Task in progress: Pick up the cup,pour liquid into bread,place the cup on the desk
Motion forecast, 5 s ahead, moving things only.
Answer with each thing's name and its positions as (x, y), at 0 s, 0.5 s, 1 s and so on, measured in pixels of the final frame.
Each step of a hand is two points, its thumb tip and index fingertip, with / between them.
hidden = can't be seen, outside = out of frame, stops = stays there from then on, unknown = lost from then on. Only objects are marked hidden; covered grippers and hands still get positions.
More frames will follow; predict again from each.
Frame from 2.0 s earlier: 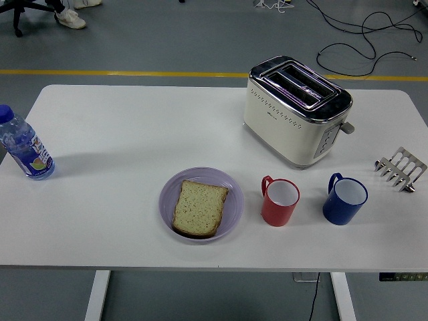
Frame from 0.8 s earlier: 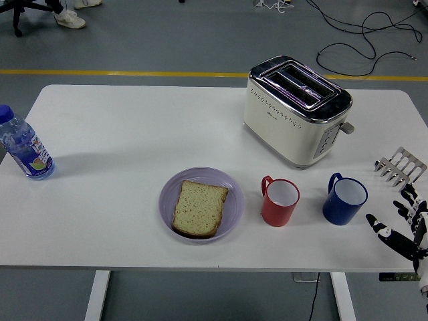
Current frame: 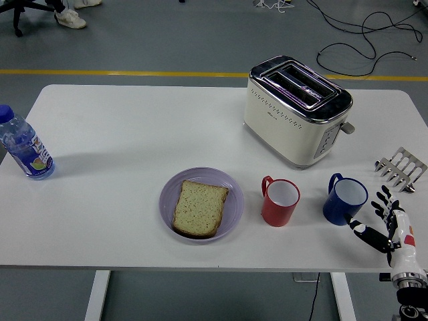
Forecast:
blue mug: (345, 201) (345, 201) (345, 201) (345, 201) (345, 200) (347, 200) (351, 198) (356, 193) (355, 176) (328, 151) (277, 144)
five-fingered robot hand: (346, 216)/(383, 187) (336, 213)/(373, 185) (331, 211)/(368, 183) (328, 207)/(366, 181) (326, 203)/(365, 179) (327, 201)/(364, 178) (332, 197)/(363, 179) (339, 190)/(369, 176) (337, 175)/(370, 160) (308, 155)/(341, 131) (260, 160)/(289, 122)

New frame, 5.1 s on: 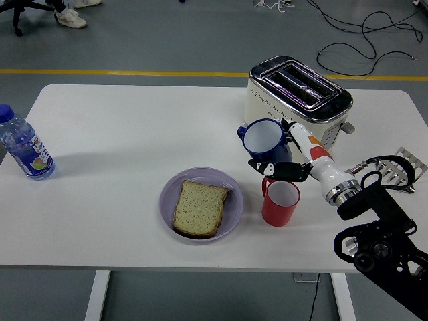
blue mug: (267, 143) (229, 145) (203, 144) (205, 145) (205, 140) (209, 145) (238, 129) (312, 114) (364, 143) (365, 173) (353, 192)
five-fingered robot hand: (250, 162)/(279, 121) (219, 168)/(233, 120) (203, 166)/(195, 120) (207, 160)/(187, 132) (206, 154)/(186, 128) (204, 168)/(202, 122) (225, 142)/(248, 103) (293, 118)/(329, 95) (344, 148)/(382, 127) (346, 177)/(382, 158) (334, 196)/(370, 177)

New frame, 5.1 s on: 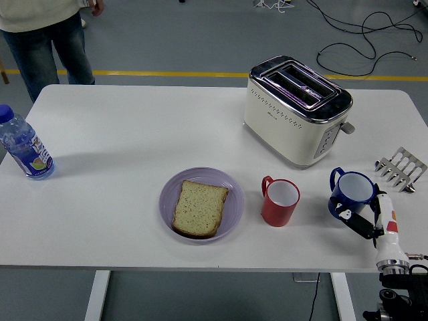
blue mug: (351, 195) (348, 203) (348, 205) (349, 207) (349, 208) (351, 208) (352, 208) (354, 206) stops
five-fingered robot hand: (332, 199)/(367, 181) (330, 207)/(364, 187) (330, 209)/(363, 190) (330, 211)/(364, 192) (330, 213)/(365, 192) (332, 213)/(366, 189) (334, 213)/(366, 183) (339, 213)/(370, 179) (342, 211)/(375, 174) (348, 197)/(385, 158) (356, 169)/(403, 126)

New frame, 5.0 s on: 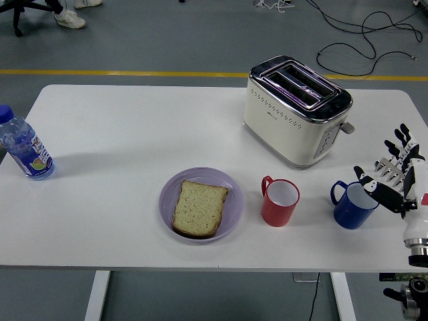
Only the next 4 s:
five-fingered robot hand: (356, 169)/(403, 126) (391, 138)/(427, 103) (417, 123)/(427, 94) outside outside outside outside outside outside

